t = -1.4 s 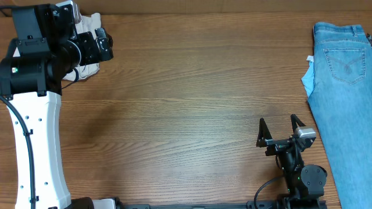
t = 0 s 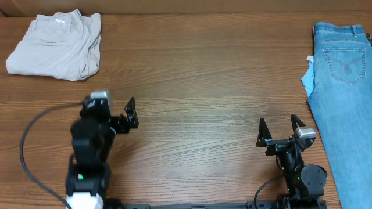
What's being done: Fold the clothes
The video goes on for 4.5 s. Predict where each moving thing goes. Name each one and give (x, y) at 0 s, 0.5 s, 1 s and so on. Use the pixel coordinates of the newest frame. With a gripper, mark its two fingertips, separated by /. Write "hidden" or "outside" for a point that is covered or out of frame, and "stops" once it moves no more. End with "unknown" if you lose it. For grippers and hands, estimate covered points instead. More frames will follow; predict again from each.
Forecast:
robot's left gripper: (102, 101)/(132, 99) (98, 112)/(129, 111) (97, 118)/(128, 117) (96, 124)/(126, 121) stops

